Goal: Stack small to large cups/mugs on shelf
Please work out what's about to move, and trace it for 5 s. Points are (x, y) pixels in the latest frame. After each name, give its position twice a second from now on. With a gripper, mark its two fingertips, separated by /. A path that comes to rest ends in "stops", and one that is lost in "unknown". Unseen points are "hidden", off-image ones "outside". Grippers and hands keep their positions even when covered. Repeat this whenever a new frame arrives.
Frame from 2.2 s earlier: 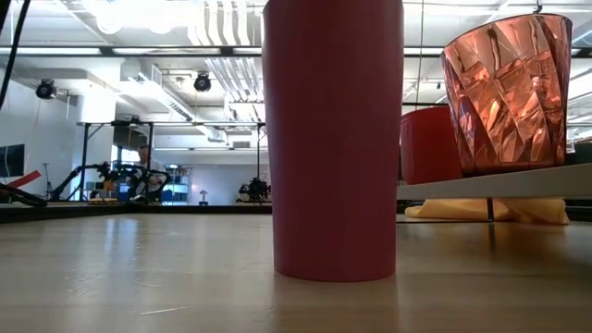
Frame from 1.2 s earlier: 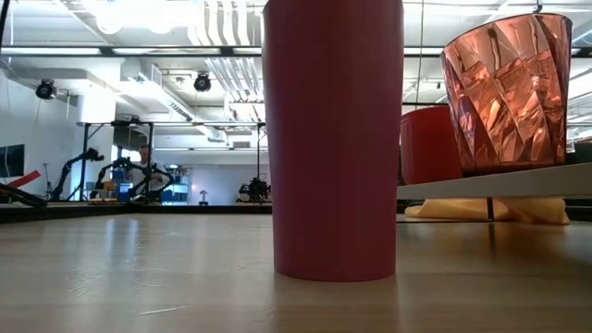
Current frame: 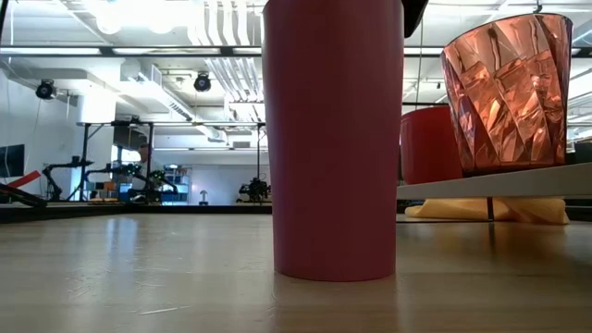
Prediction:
tall maroon cup: (333, 135) (333, 135) (334, 136) (334, 136) (334, 136) (334, 136) (350, 116) (500, 41) (550, 25) (566, 27) (578, 23)
robot's right gripper: outside/(320, 15) outside/(327, 7) outside outside outside outside (340, 10)/(340, 11) outside outside outside outside

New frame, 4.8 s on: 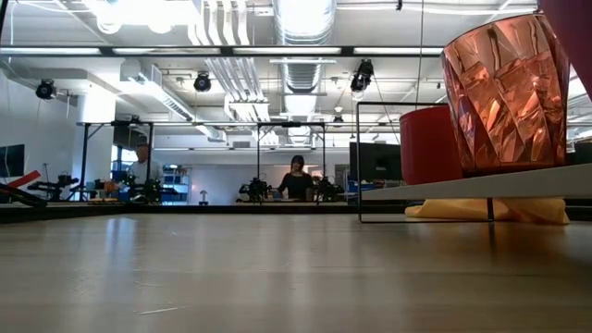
tall maroon cup: (574, 28) (584, 15) hidden hidden hidden hidden hidden hidden hidden hidden hidden
faceted copper cup: (510, 94) (510, 94) (510, 94) (510, 94) (510, 94) (510, 94) (510, 94) (514, 95) (524, 95) stops
robot's right gripper: outside outside outside outside outside outside outside (438, 40)/(438, 40) (444, 56)/(444, 56) outside outside

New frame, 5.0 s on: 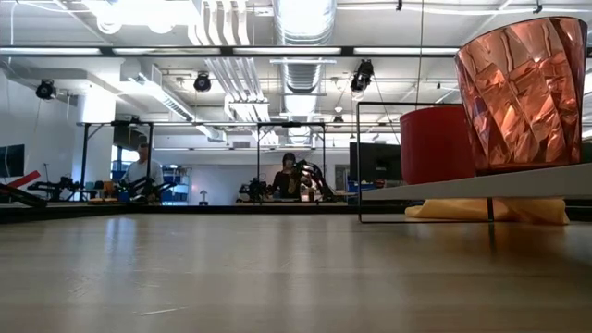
robot's left gripper: outside outside outside outside outside outside outside (147, 22)/(143, 16) (152, 43)/(150, 38) (156, 69)/(156, 69) (156, 65)/(156, 64)
robot's right gripper: outside outside outside outside outside outside (489, 1)/(489, 1) (487, 25)/(487, 25) (482, 40)/(482, 40) (473, 55)/(473, 55) (469, 77)/(469, 77)

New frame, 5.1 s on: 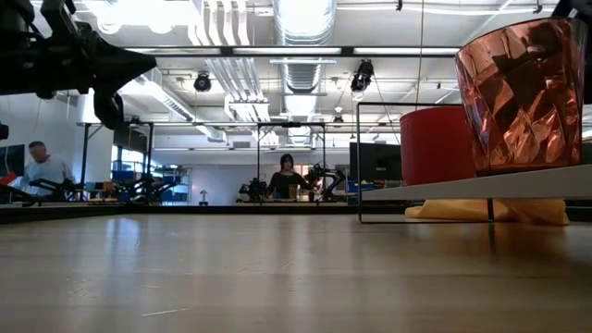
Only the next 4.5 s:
robot's left gripper: (156, 65)/(156, 65) (158, 70)/(158, 70) (156, 93)/(156, 93) stops

